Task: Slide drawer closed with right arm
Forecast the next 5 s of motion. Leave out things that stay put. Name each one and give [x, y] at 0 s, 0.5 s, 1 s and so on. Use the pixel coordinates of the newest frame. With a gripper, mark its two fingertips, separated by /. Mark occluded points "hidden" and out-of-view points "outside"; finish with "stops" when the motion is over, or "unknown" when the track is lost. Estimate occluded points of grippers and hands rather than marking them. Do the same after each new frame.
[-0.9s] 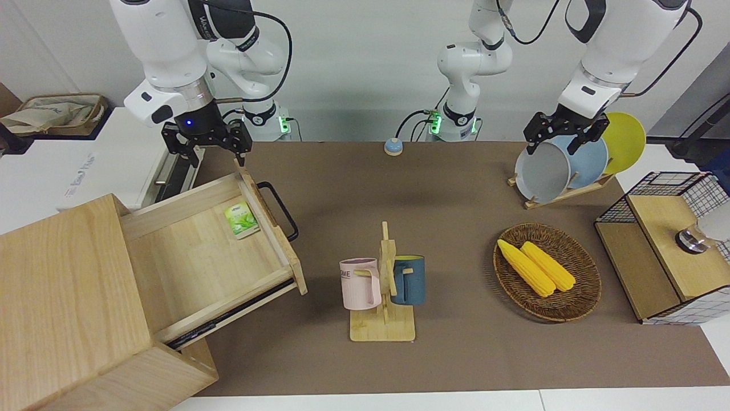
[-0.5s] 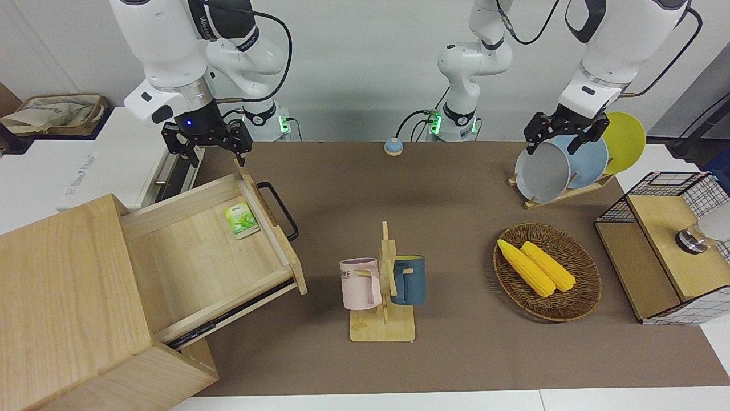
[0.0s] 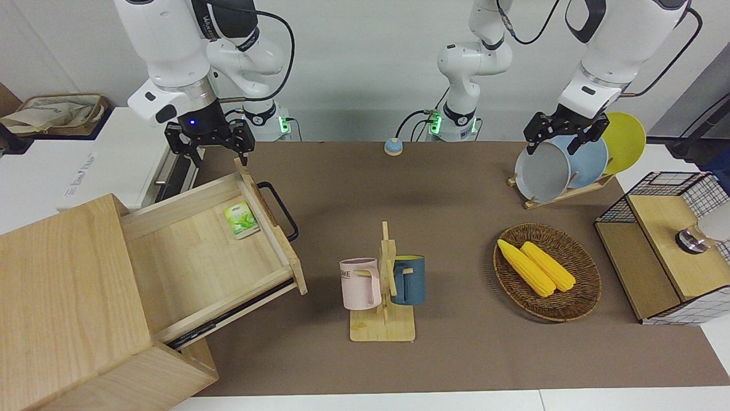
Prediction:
robot's right gripper: [202, 164]/[245, 162] [205, 161]/[248, 160] [205, 161]/[247, 160] [220, 163]/[234, 163] [227, 161]/[227, 161] [251, 143]/[251, 143] [305, 129]/[305, 129] [330, 146]/[330, 146] [326, 178]/[327, 178] [310, 199]/[310, 199] [294, 216]/[294, 216]

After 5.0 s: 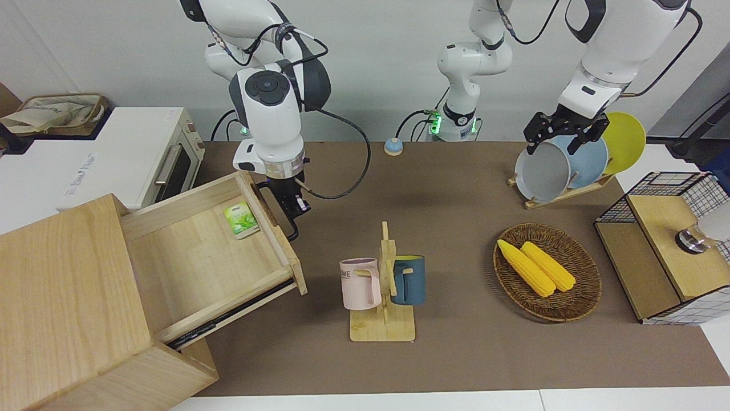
wooden drawer with black handle: [206, 253] [193, 260] [165, 272] [137, 285] [107, 299] [89, 308] stops
small green packet: [241, 219] [226, 226] [197, 238] [167, 251] [136, 265] hidden hidden hidden hidden hidden hidden
robot's right gripper: [294, 216]/[294, 216] [282, 230]/[282, 231] [251, 240]/[251, 240] [226, 248]/[226, 248] [202, 253]/[202, 253] [186, 256]/[186, 257] [187, 256]/[187, 257] [230, 235]/[231, 235] [250, 187]/[250, 187] [223, 172]/[224, 172] [214, 173]/[231, 172]

